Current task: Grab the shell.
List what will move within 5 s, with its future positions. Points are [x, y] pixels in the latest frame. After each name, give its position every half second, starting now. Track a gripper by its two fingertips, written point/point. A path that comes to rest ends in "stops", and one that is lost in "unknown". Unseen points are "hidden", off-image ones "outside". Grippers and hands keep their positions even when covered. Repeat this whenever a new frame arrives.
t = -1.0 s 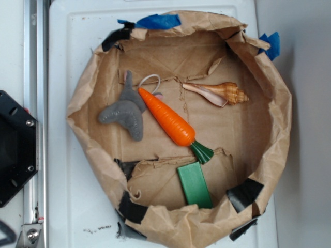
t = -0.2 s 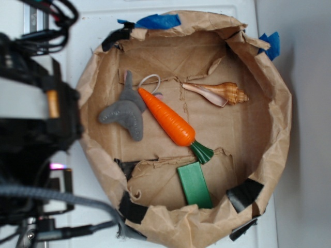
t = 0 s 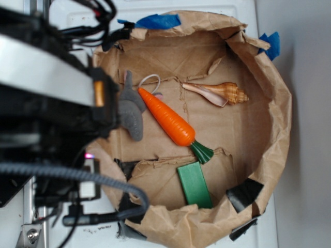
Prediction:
robot's right gripper: [90, 100]/[92, 177] [156, 96]/[149, 165] [174, 99]/[165, 156] [213, 99]/[202, 148] [225, 97]/[214, 145] [224, 97]/[214, 145] [218, 98]/[209, 145] [212, 89]/[205, 135] [217, 81]/[211, 126] [224, 81]/[218, 125] [230, 92]/[221, 133]

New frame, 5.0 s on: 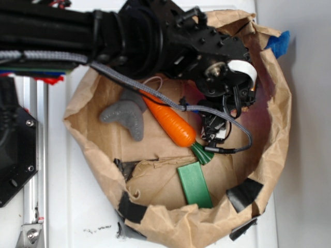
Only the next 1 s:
robot's right gripper: [230, 92]/[221, 133] [233, 95]/[227, 129] [226, 98]/[220, 130]

